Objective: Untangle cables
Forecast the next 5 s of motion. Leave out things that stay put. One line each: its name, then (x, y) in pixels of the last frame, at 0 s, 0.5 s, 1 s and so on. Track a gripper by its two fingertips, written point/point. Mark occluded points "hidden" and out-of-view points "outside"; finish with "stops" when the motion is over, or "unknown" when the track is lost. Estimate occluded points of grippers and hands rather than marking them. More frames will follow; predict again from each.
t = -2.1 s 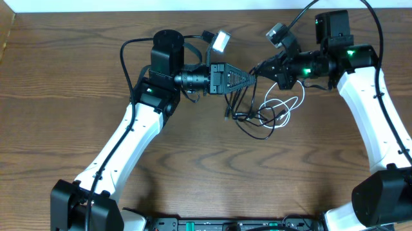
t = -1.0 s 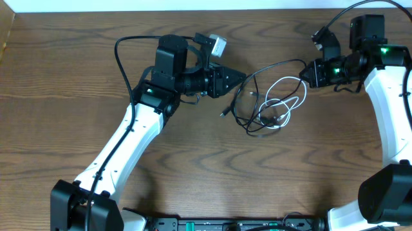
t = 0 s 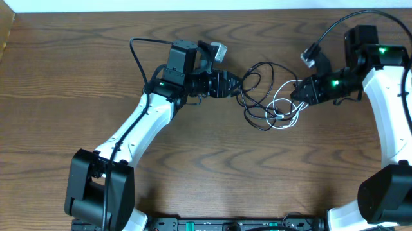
thick black USB cable: (256, 96) (250, 106) (255, 114) (257, 114) (256, 114) (256, 117) (251, 114) (239, 100) (196, 85) (166, 86) (136, 94)
thin black cable: (270, 96) (263, 108) (267, 111) (268, 112) (268, 112) (272, 114) (275, 114) (281, 109) (292, 102) (309, 109) (331, 121)
white cable: (286, 108) (283, 116) (286, 116) (288, 117) (288, 118) (288, 118) (289, 118) (293, 118) (294, 117) (294, 117) (304, 122)
robot's left gripper: (231, 79)/(242, 81) (233, 72)/(243, 75) (229, 92)/(239, 94) (240, 84)/(249, 88) (244, 75)/(252, 77) (254, 85)/(263, 88) (256, 93)/(257, 93) (226, 71)/(227, 71) (158, 46)/(159, 46) (108, 46)/(108, 46) (81, 55)/(81, 55)
robot's right gripper: (293, 95)/(293, 95) (273, 106)/(273, 106) (284, 104)/(284, 104) (285, 105)/(285, 105) (285, 105)/(285, 105) (285, 107)/(285, 107) (285, 107)/(285, 107) (318, 102)/(318, 102) (354, 104)/(354, 104) (376, 113)/(376, 113) (398, 121)/(398, 121)

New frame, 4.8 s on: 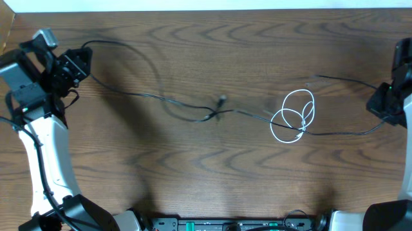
thick black USB cable: (149, 87) (116, 105) (127, 99) (168, 98) (195, 106) (220, 114) (226, 113) (231, 112) stops
thin black cable: (322, 114) (344, 132) (336, 128) (317, 115) (312, 112) (308, 110) (303, 110) (299, 109) stops
white cable: (294, 117) (318, 130) (317, 130) (318, 130) (317, 130) (317, 130) (316, 126) (314, 122) stops
robot's left gripper: (89, 50)/(89, 49) (82, 56)/(83, 56) (106, 56)/(106, 56) (185, 64)/(185, 64) (239, 89)/(240, 89) (249, 96)/(250, 96) (253, 95)/(254, 96) (262, 99)/(263, 99) stops
robot's right gripper: (390, 117)/(390, 117) (398, 121)/(398, 121) (380, 103)/(380, 103) (326, 70)/(326, 70) (300, 78)/(300, 78) (291, 79)/(291, 79) (281, 85)/(289, 85) (260, 99)/(273, 90) (259, 92)/(264, 87) (261, 89)/(261, 89) (257, 92)/(264, 84)

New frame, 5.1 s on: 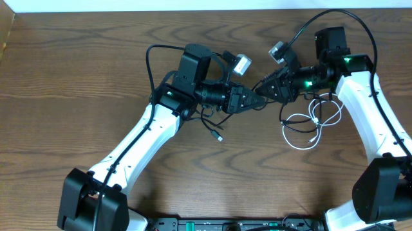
thick black USB cable: (230, 110) (229, 110) (229, 114) (233, 110) (233, 107) (243, 100) (274, 87) (296, 95) (322, 111) (354, 123) (366, 120)
thin black cable: (298, 110) (298, 110) (298, 110) (297, 109) (293, 104) stops
robot's left gripper: (264, 101)/(264, 102) (265, 103)/(265, 103) (265, 103)/(265, 103) (259, 94)/(267, 100) (211, 62)/(226, 66) (173, 69)/(188, 67) (174, 73)/(188, 71) (174, 79)/(188, 77) (180, 81)/(194, 80) (188, 83)/(201, 83) (191, 88)/(204, 88)
robot's right gripper: (257, 91)/(263, 83) (253, 87)/(258, 79) (251, 85)/(251, 85) (261, 86)/(261, 86) (268, 92)/(268, 92) (273, 85)/(273, 85) (293, 75)/(293, 75) (312, 78)/(312, 78) (353, 93)/(353, 93) (381, 100)/(381, 100) (410, 93)/(410, 93)

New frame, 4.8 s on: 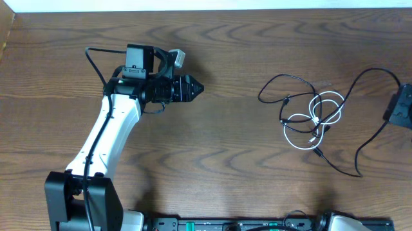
thick black USB cable: (359, 122) (376, 116) (386, 111) (393, 107) (377, 83) (373, 81) (382, 83) (333, 59) (294, 62) hidden hidden
white cable: (315, 119) (318, 116) (327, 116) (341, 117) (334, 111) (329, 107) (330, 107) (333, 110) stops
robot's left gripper: (190, 88)/(203, 88) (191, 88)/(204, 88) (192, 86)/(205, 86) (194, 86)/(207, 87) (205, 91)/(218, 94) (205, 94)/(218, 96) stops
robot's right gripper: (397, 100)/(397, 100) outside outside outside outside outside outside (363, 17)/(363, 17) (308, 33)/(308, 33) (353, 22)/(353, 22) outside

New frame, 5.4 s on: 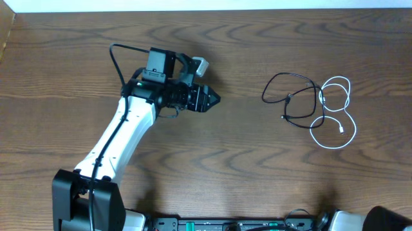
robot's left gripper: (207, 95)/(220, 100) (219, 92)/(232, 98) (219, 88)/(232, 95) (219, 92)/(232, 98) (224, 93)/(238, 100) stops

